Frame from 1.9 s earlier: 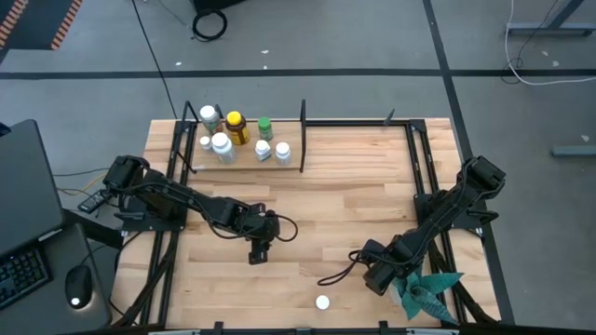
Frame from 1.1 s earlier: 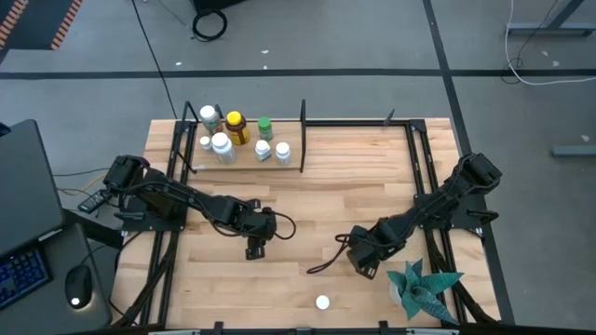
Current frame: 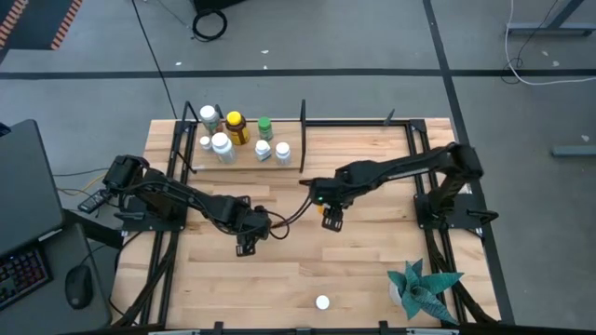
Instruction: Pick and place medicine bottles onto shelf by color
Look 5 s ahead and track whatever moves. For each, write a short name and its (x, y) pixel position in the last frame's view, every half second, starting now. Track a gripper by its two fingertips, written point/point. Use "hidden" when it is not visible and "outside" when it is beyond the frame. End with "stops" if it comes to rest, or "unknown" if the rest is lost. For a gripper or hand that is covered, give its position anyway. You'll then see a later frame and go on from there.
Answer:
orange pill bottle with white cap: (322, 206) hidden hidden hidden hidden hidden hidden hidden hidden (266, 179) (266, 179)
robot's left gripper: (251, 224)/(252, 234) (237, 222)/(238, 232) (235, 223)/(235, 233) (238, 225)/(239, 235) (238, 225)/(239, 236) (239, 225)/(240, 236) (239, 226)/(240, 236) (240, 226)/(241, 236) (240, 226)/(241, 236) (240, 226)/(242, 237) (243, 220)/(244, 231)
robot's right gripper: (328, 216)/(332, 204) (307, 213)/(310, 201) (305, 213)/(307, 201) (305, 213)/(307, 200) (299, 214)/(302, 202) (300, 215)/(303, 198) (299, 210)/(301, 196) (300, 207)/(300, 206) (306, 213)/(306, 213) (305, 208)/(305, 207) (323, 226)/(323, 225)

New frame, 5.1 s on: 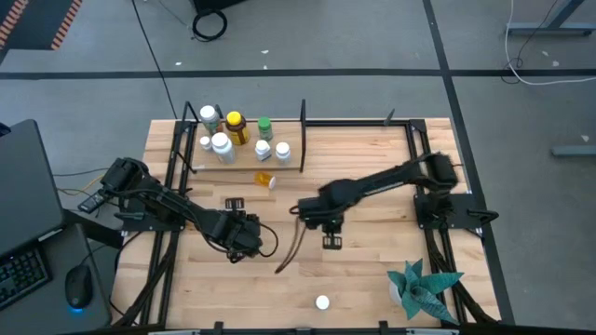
robot's left gripper: (244, 220)/(244, 230) (258, 201)/(259, 212) (267, 190)/(265, 207) (271, 176)/(267, 194) (270, 176)/(266, 192) (271, 181)/(267, 195) (266, 183)/(264, 193) (263, 182)/(257, 194) (270, 182)/(257, 195) (266, 179)/(250, 190) (265, 178)/(252, 189)
robot's right gripper: (330, 230)/(330, 229) (344, 231)/(344, 230) (343, 225)/(343, 224) (340, 222)/(340, 221) (341, 222)/(341, 221) (341, 222)/(341, 221) (341, 224)/(341, 223) (342, 226)/(342, 225) (342, 228)/(342, 227) (344, 233)/(344, 232) (344, 234)/(344, 233)

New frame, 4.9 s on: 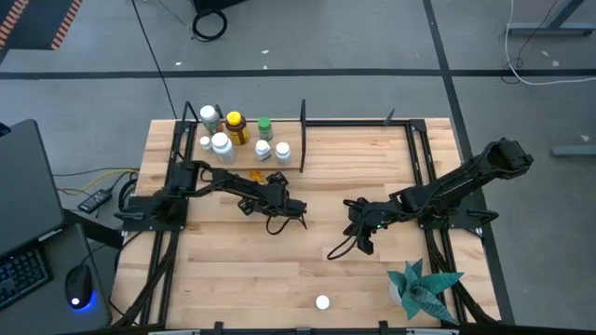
orange pill bottle with white cap: (259, 180) (257, 179) (255, 179) hidden hidden (286, 121) (283, 116) (289, 122) (289, 125) stops
robot's left gripper: (266, 178)/(251, 190) (262, 180)/(253, 187) (258, 178)/(249, 186) (275, 190)/(271, 202) (287, 150)/(288, 164) (286, 114)/(290, 126) (281, 113)/(286, 123) (288, 116)/(294, 125) (287, 121)/(293, 129) (287, 124)/(293, 132) (290, 128)/(296, 136)

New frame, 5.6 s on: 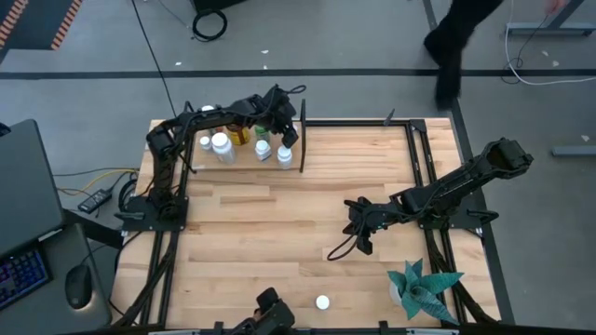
robot's left gripper: (289, 127)/(297, 136) (289, 117)/(297, 129) (287, 137)/(293, 152) (300, 176)/(301, 192) (275, 169)/(277, 178) (264, 187)/(265, 192) stops
robot's right gripper: (343, 232)/(343, 231) (343, 232)/(343, 231) (332, 223)/(332, 222) (315, 216)/(316, 215) (296, 203)/(298, 199) (280, 181)/(280, 180) (284, 167)/(284, 167) (287, 161)/(287, 161) (289, 161)/(289, 161) (285, 178)/(285, 178) (303, 236)/(303, 235)

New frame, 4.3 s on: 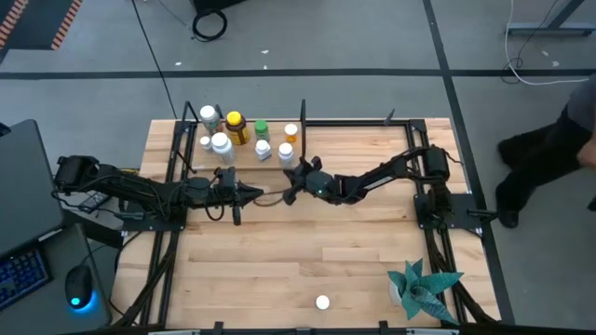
robot's left gripper: (264, 191)/(264, 192) (264, 191)/(264, 192) (264, 186)/(264, 188) (264, 196)/(264, 199) (262, 208)/(262, 211) stops
robot's right gripper: (285, 171)/(285, 170) (293, 216)/(293, 215) (303, 256)/(303, 256) (305, 301)/(304, 297) (319, 316)/(317, 303) (320, 315)/(317, 295) (324, 314)/(322, 294) (324, 306)/(322, 288) (320, 298)/(318, 285) (303, 265)/(302, 252) (289, 220)/(289, 209)

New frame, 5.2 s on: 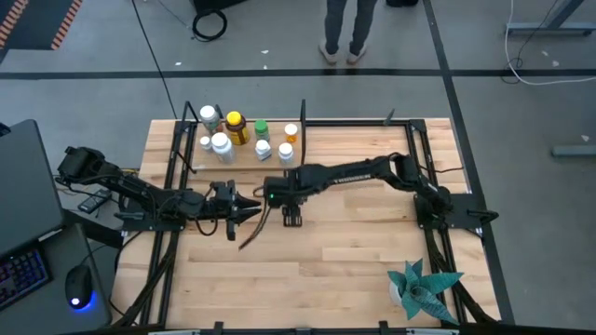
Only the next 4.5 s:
robot's left gripper: (262, 204)/(262, 210) (262, 205)/(262, 211) (260, 203)/(261, 208) (260, 207)/(261, 213) (260, 210)/(261, 216) (260, 207)/(261, 213) (266, 186)/(268, 196) (282, 182)/(286, 201) stops
robot's right gripper: (287, 210)/(288, 199) (286, 200)/(286, 189) (285, 202)/(286, 190) (292, 199)/(295, 182) (312, 225)/(312, 207) (327, 216)/(327, 200) (325, 186)/(329, 170) (333, 179)/(337, 163) (339, 177)/(342, 162) (339, 177)/(343, 161)

